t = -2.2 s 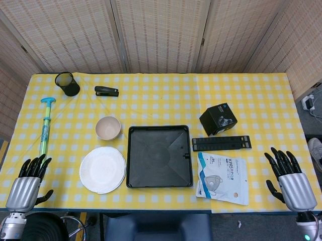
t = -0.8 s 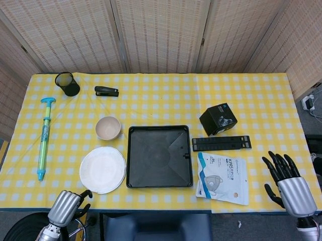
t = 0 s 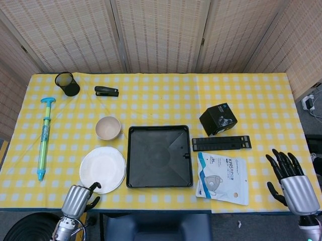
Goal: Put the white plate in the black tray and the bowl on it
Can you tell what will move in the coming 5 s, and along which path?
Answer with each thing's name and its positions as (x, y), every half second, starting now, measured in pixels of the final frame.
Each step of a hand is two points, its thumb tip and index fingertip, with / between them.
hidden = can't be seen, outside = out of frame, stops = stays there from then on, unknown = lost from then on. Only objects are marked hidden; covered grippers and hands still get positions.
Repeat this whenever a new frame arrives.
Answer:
white plate: (103, 170) (103, 170) (103, 170) (102, 167) (101, 163) (98, 161) (88, 157) (90, 156) (118, 156) (148, 155) (155, 153)
left robot hand: (99, 197)/(100, 187) (107, 196)/(108, 186) (108, 193)/(108, 183) (105, 189)/(106, 181) (101, 185)/(102, 179) (97, 180)/(97, 175) (84, 174)/(85, 170) (86, 173)/(86, 168) (111, 173)/(113, 168) (140, 170)/(144, 165) (148, 167)/(152, 163)
right robot hand: (269, 182)/(267, 155) (271, 181)/(269, 154) (272, 182)/(271, 154) (271, 182)/(270, 155) (270, 182)/(268, 154) (269, 182)/(267, 154) (268, 183)/(266, 156) (267, 184)/(265, 157) (270, 185)/(268, 157) (274, 184)/(274, 156) (279, 183)/(280, 154)

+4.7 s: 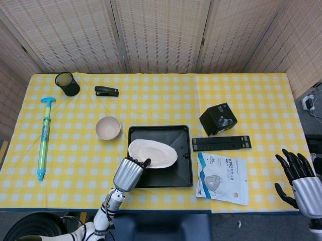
beige bowl: (108, 128) (108, 128) (108, 128) (108, 128) (108, 128) (108, 128) (108, 128) (104, 129) (107, 131) (115, 140) (126, 150)
left robot hand: (145, 168)/(149, 164) (151, 166)/(154, 162) (151, 169)/(157, 156) (134, 166)/(139, 153) (104, 148)/(105, 143) (100, 144)/(101, 136) (101, 142)/(101, 134) (106, 141)/(105, 137) (110, 143)/(109, 140) (117, 151)/(115, 148) (127, 161)/(126, 158)
right robot hand: (276, 184)/(276, 155) (281, 182)/(283, 154) (281, 183)/(283, 154) (279, 184)/(280, 156) (275, 184)/(274, 156) (276, 183)/(275, 154) (277, 181)/(277, 152) (279, 180)/(280, 151) (277, 182)/(278, 154) (272, 185)/(270, 157) (269, 189)/(266, 161)

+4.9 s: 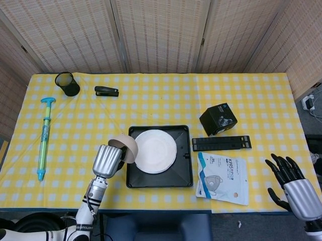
beige bowl: (123, 149) (138, 155) (142, 148) (149, 152) (151, 153) (151, 154) (155, 152) (158, 149) stops
left robot hand: (124, 161)/(122, 158) (137, 163)/(139, 158) (140, 156)/(143, 151) (146, 160)/(149, 155) (149, 160)/(151, 155) (149, 161)/(152, 156) (149, 165)/(155, 150) (147, 165)/(155, 143) (133, 156)/(140, 133) (84, 171)/(83, 140) (48, 186)/(41, 154)
right robot hand: (269, 189)/(266, 160) (270, 190)/(267, 162) (274, 186)/(271, 158) (274, 186)/(272, 157) (276, 186)/(274, 157) (276, 186)/(274, 157) (275, 186)/(273, 157) (274, 186)/(273, 158) (274, 187)/(272, 158) (275, 184)/(275, 156) (276, 182)/(277, 154)

